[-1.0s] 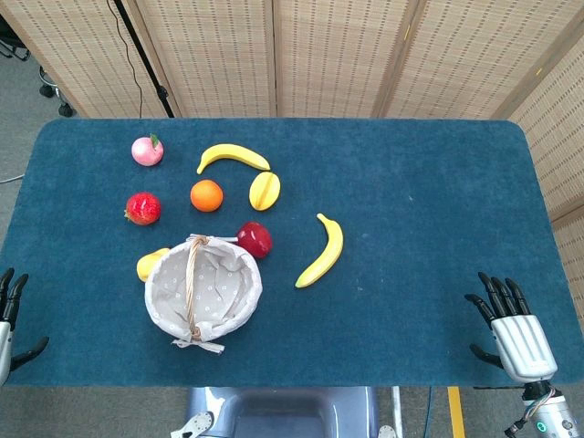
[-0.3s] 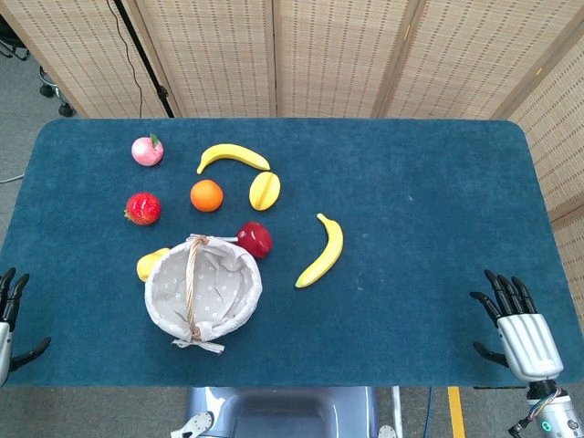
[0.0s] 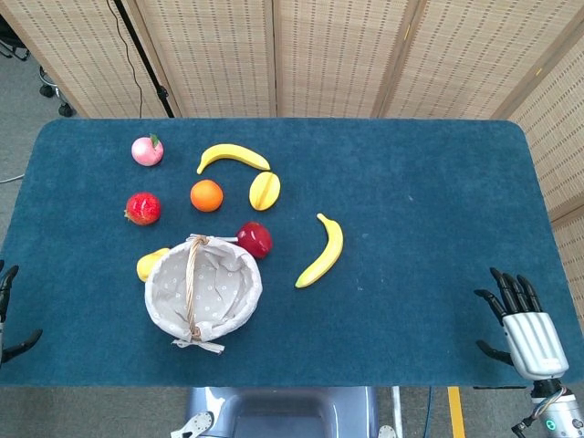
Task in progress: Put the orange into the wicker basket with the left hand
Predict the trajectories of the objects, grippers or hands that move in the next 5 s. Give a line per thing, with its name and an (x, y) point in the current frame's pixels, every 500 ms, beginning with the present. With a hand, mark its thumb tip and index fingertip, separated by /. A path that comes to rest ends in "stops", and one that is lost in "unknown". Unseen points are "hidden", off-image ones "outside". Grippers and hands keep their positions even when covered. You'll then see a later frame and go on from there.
orange: (206, 195) (206, 195) (206, 195) (206, 195) (206, 195) (206, 195) (206, 195) (206, 195) (207, 197) (195, 202) (157, 201)
left robot hand: (41, 330)/(17, 266) (26, 299)/(0, 236) (34, 265)/(21, 200) (71, 246)/(71, 181) (113, 238)/(124, 177) (152, 228)/(166, 169) (180, 225)/(196, 171) (192, 227)/(209, 179) (197, 222)/(213, 181) (186, 216)/(200, 184) (151, 220)/(161, 181)
right robot hand: (477, 341)/(474, 291) (482, 338)/(482, 288) (484, 336)/(485, 287) (490, 337)/(493, 287) (498, 340)/(504, 290) (507, 355)/(513, 304) (511, 360)/(518, 310) (516, 367)/(524, 316) (519, 369)/(528, 318) (515, 369)/(524, 318) (511, 361)/(520, 310)

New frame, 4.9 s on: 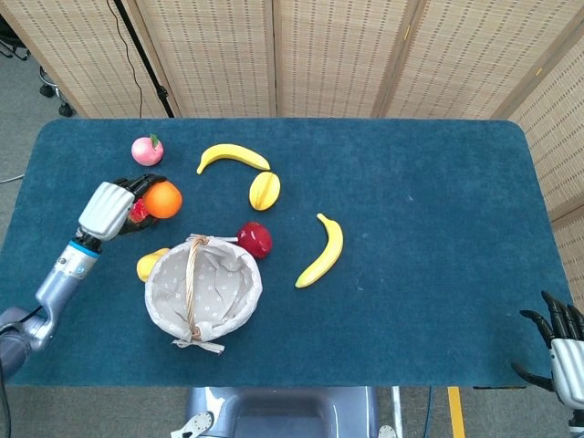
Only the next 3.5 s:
orange: (162, 199) (119, 218) (136, 239) (163, 271) (153, 292) (198, 282) (200, 288) (202, 283)
left robot hand: (157, 217)/(167, 179) (112, 237)/(121, 195) (128, 259)/(140, 217) (152, 288)/(170, 249) (140, 306)/(164, 268) (131, 303)/(150, 253) (54, 291)/(47, 234) (6, 300)/(3, 244)
right robot hand: (512, 363)/(520, 312) (508, 349)/(516, 299) (506, 338)/(515, 289) (512, 335)/(524, 286) (513, 334)/(526, 286) (512, 336)/(526, 286) (505, 336)/(515, 287) (494, 343)/(499, 292)

